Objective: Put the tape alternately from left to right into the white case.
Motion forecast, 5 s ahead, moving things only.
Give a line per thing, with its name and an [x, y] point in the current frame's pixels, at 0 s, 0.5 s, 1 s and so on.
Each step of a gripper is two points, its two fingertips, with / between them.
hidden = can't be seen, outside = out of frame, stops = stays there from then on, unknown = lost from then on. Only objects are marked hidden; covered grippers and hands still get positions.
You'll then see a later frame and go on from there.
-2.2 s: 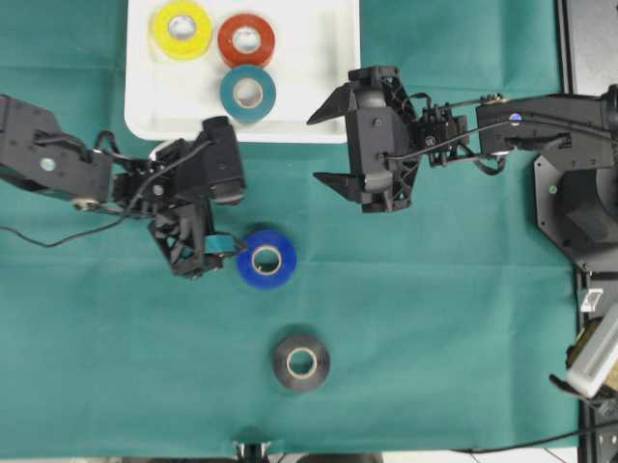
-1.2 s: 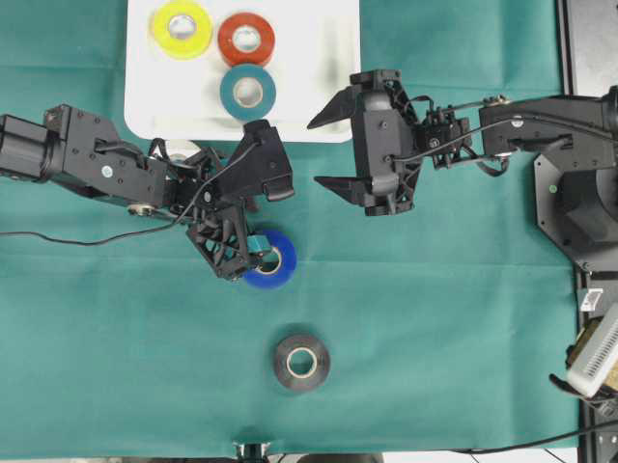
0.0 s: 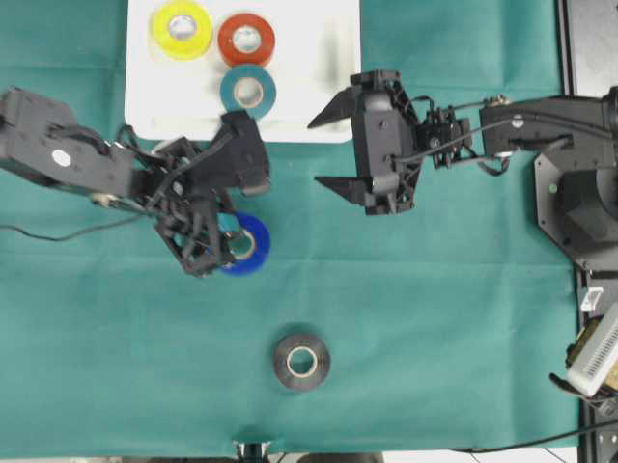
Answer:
blue tape roll: [240, 244] [207, 194] [196, 128] [191, 112] [186, 95] [182, 82] stops
robot's left gripper: [239, 216]/[243, 232] [202, 165]/[208, 181] [189, 98]/[196, 113] [171, 46]/[179, 61] [172, 46]/[181, 61] [162, 28]/[191, 79] [170, 40]/[196, 95] [191, 103]/[201, 165] [195, 168]/[191, 232] stops
robot's right gripper: [318, 185]/[315, 123] [318, 185]/[315, 123] [318, 185]/[315, 123] [318, 185]/[315, 123] [318, 184]/[315, 122] [318, 185]/[315, 123] [318, 185]/[315, 123] [318, 188]/[315, 126] [318, 188]/[314, 126] [319, 215]/[311, 153] [339, 312]/[319, 251]

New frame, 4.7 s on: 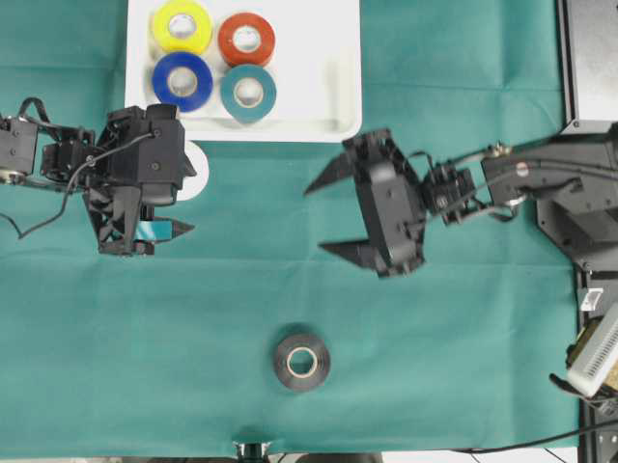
black tape roll: [301, 362] [301, 362] [301, 362] [301, 362] [301, 362] [301, 362] [300, 362] [295, 355] [288, 274] [286, 165] [294, 90]
robot's right gripper: [323, 252]/[310, 190] [343, 331]/[321, 271] [319, 348]/[296, 290] [309, 373]/[287, 316] [299, 374]/[281, 318] [294, 365]/[280, 322] [289, 351]/[287, 344] [289, 345]/[287, 338] [278, 268]/[276, 261] [283, 146]/[283, 139] [299, 56]/[301, 49]

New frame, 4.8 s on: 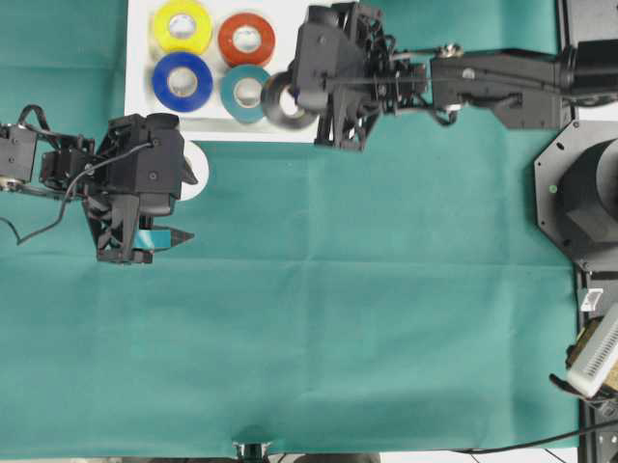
black tape roll: [291, 100] [299, 72] [307, 43] [310, 33] [309, 36] stops
robot's left gripper: [196, 177]/[191, 242] [196, 177]/[191, 242] [197, 177]/[192, 242] [197, 177]/[191, 242] [196, 178]/[191, 243] [196, 178]/[191, 243] [191, 179]/[186, 244] [190, 180]/[184, 244] [189, 180]/[184, 244] [180, 181]/[175, 244] [176, 166]/[176, 225]
robot's right gripper: [291, 83]/[293, 76] [309, 26]/[311, 20] [315, 11]/[317, 5] [315, 19]/[318, 13] [315, 23]/[321, 10] [306, 43]/outside [305, 83]/[322, 26] [324, 160]/[328, 97] [342, 206]/[338, 141] [343, 210]/[338, 145] [341, 212]/[335, 147]

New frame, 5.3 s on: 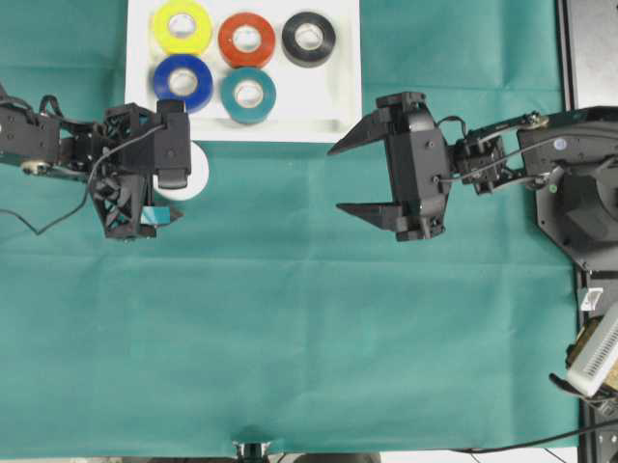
white tape roll: [178, 170] [178, 170] [185, 167] [193, 165] [205, 167] [221, 141] [262, 103] [292, 90] [299, 90] [303, 90] [304, 91]
robot's left gripper: [179, 158]/[181, 216] [181, 175]/[182, 195] [180, 177]/[181, 194] [192, 177]/[192, 194] [206, 175]/[206, 193] [221, 160]/[222, 178] [260, 107]/[264, 124] [296, 98]/[299, 115] [303, 95]/[306, 112] [302, 72]/[313, 132] [289, 89]/[297, 150]

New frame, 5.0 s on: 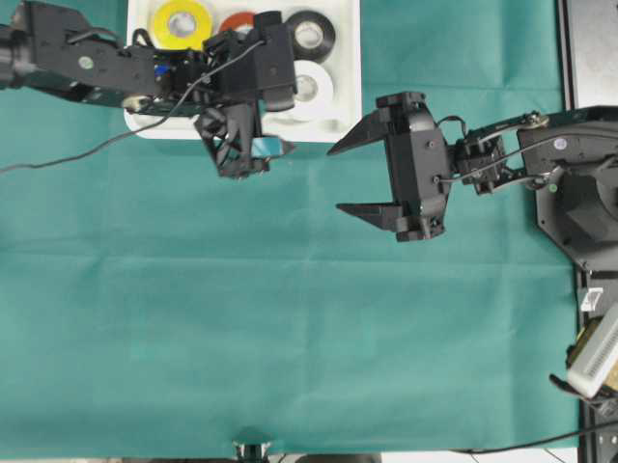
robot's left gripper: [288, 89]/[297, 151] [265, 124]/[267, 188] [237, 144]/[236, 209] [228, 147]/[226, 211] [209, 143]/[206, 209] [180, 137]/[177, 205] [155, 133]/[152, 202] [125, 130]/[121, 200] [96, 127]/[91, 198] [69, 125]/[64, 196] [50, 122]/[45, 193]
robot's right gripper: [341, 214]/[335, 149] [341, 214]/[335, 149] [344, 215]/[338, 150] [348, 220]/[340, 156] [365, 216]/[357, 150] [407, 211]/[400, 142] [432, 205]/[427, 137] [446, 204]/[442, 136] [456, 204]/[452, 137] [459, 206]/[455, 140] [465, 207]/[461, 142]

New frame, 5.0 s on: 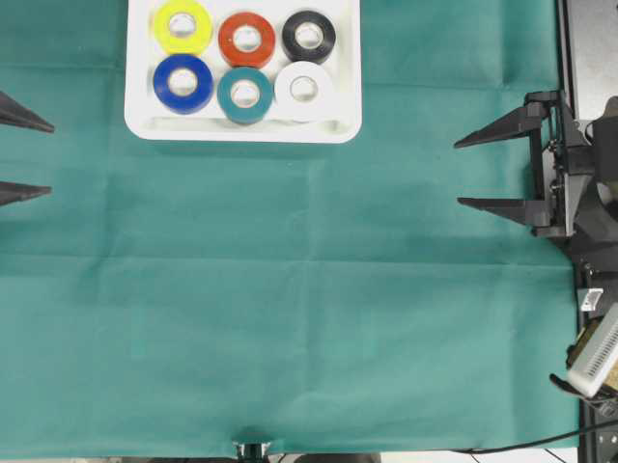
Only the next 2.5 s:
robot's left gripper: [50, 122]/[45, 193] [33, 117]/[29, 189] stops

